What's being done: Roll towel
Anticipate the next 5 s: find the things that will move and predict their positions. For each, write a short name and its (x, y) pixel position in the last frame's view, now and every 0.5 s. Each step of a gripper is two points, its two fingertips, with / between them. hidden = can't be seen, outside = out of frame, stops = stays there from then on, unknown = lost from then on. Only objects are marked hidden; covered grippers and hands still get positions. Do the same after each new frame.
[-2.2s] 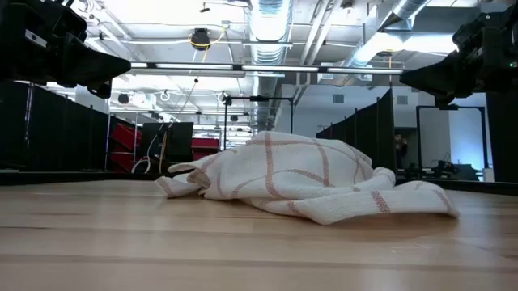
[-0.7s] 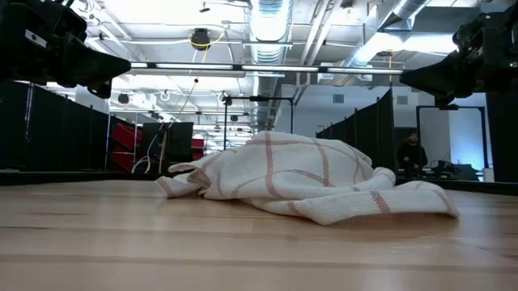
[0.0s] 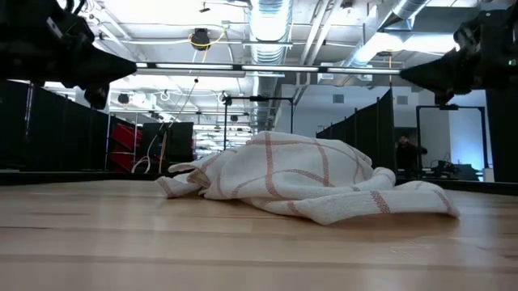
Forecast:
white towel with red checks: (306, 178) (306, 178) (306, 178) (306, 178) (306, 178) (307, 178) (308, 179) (316, 179) (309, 170) (291, 147) (314, 131)
robot's left gripper: (136, 69)/(136, 69) (138, 64)/(138, 64) (138, 64)/(138, 64) (135, 61)/(135, 61) (135, 68)/(135, 68) (135, 69)/(135, 69) (135, 69)/(135, 69) (135, 69)/(135, 69) (135, 69)/(135, 69) (135, 70)/(135, 70) (153, 87)/(151, 82)
robot's right gripper: (400, 67)/(400, 67) (384, 24)/(384, 24) (279, 19)/(279, 20) (195, 88)/(197, 98) (186, 150)/(190, 155) (185, 141)/(189, 149) (195, 175)/(198, 179) (207, 181)/(207, 182) (197, 95)/(197, 95) (255, 6)/(255, 6) outside

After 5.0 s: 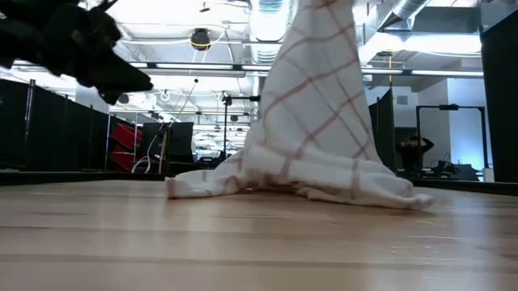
white towel with red checks: (314, 131) (328, 125) (339, 121) (345, 120) (350, 122) (351, 123) (351, 123) (358, 124) (364, 126) (381, 139) (398, 151)
robot's left gripper: (153, 87)/(151, 82) (196, 105)/(195, 103) (255, 92)/(254, 86) (314, 115)/(313, 110) (320, 87)/(314, 80) (328, 66)/(319, 58) (338, 71)/(327, 60) (353, 72)/(353, 72) (287, 46)/(287, 46) (310, 93)/(310, 93) (368, 127)/(365, 124)

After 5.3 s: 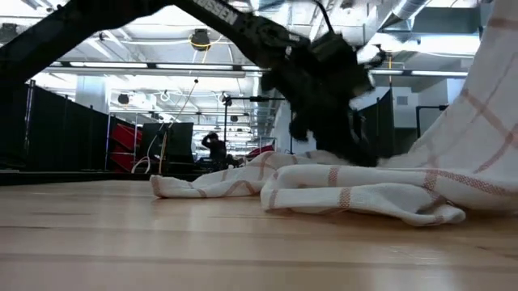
white towel with red checks: (408, 158) (400, 160) (393, 158) (385, 139) (351, 111) (286, 103) (258, 106) (253, 105) (269, 91) (272, 81) (262, 78)
robot's left gripper: (372, 166)/(368, 167) (344, 182)/(341, 182) (335, 157)/(335, 157) (327, 66)/(327, 66) (276, 1)/(276, 1) outside outside (226, 8)/(226, 8) outside outside outside
robot's right gripper: outside outside outside outside outside (349, 11)/(349, 11) (333, 15)/(333, 15) (335, 35)/(335, 35) (340, 31)/(340, 31) (337, 2)/(337, 2) outside

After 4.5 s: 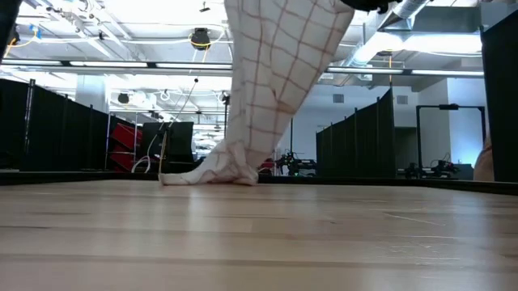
white towel with red checks: (272, 81) (262, 78) (292, 97) (342, 120) (325, 113) (340, 139) (372, 197) stops
robot's left gripper: outside outside outside outside outside outside (247, 87)/(247, 87) (246, 118)/(246, 118) stops
robot's right gripper: (337, 2)/(337, 2) outside outside (330, 5)/(330, 5) outside outside (331, 91)/(335, 95) (301, 153)/(308, 155) (312, 160)/(319, 160) (313, 163)/(321, 163) (316, 163)/(316, 163)

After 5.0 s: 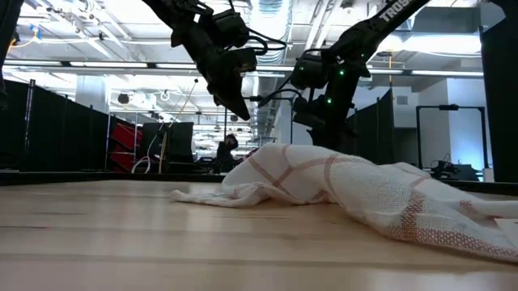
white towel with red checks: (372, 197) (372, 197) (372, 197) (372, 197) (368, 186) (386, 173) (397, 193) (397, 195) (397, 195) (377, 195) (316, 194)
robot's left gripper: (247, 118)/(247, 118) (247, 117)/(247, 117) (246, 117)/(246, 117) (245, 117)/(245, 117) (246, 117)/(246, 117) (259, 108)/(259, 108) (290, 89)/(290, 89) (312, 167)/(312, 167) (296, 186)/(296, 186) (246, 210)/(246, 210) (140, 193)/(140, 193)
robot's right gripper: (316, 163)/(316, 163) (317, 151)/(319, 153) (309, 153)/(318, 157) (312, 168)/(316, 169) (322, 122)/(322, 122) (394, 61)/(394, 61) (414, 66)/(420, 70) (384, 113)/(389, 116) (390, 178)/(397, 178) (401, 188)/(406, 188) (394, 184)/(399, 184)

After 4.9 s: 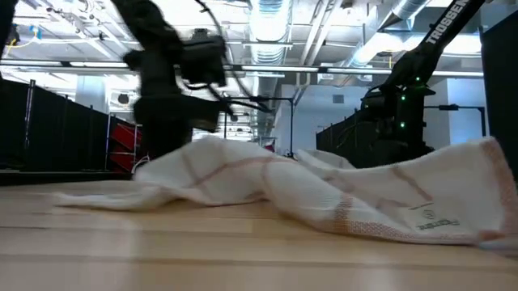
white towel with red checks: (324, 192) (285, 200) (284, 200) (292, 202) (299, 209) (299, 209) (301, 221) (278, 223) (239, 223) (223, 223) (223, 223)
robot's left gripper: (156, 199)/(156, 199) (209, 134)/(209, 134) (208, 187)/(208, 187) (204, 187)/(204, 187) (195, 188)/(195, 188) (210, 177)/(210, 177) (204, 188)/(204, 188) (193, 192)/(193, 192) (163, 140)/(163, 140) (80, 173)/(80, 173) (22, 175)/(22, 175)
robot's right gripper: (400, 188)/(406, 187) (332, 124)/(333, 129) (283, 170)/(289, 174) (323, 196)/(328, 197) (447, 174)/(439, 176) (284, 142)/(293, 151) (318, 202)/(327, 206) (473, 201)/(466, 205) (352, 152)/(359, 153) (329, 168)/(334, 169) (331, 179)/(335, 180)

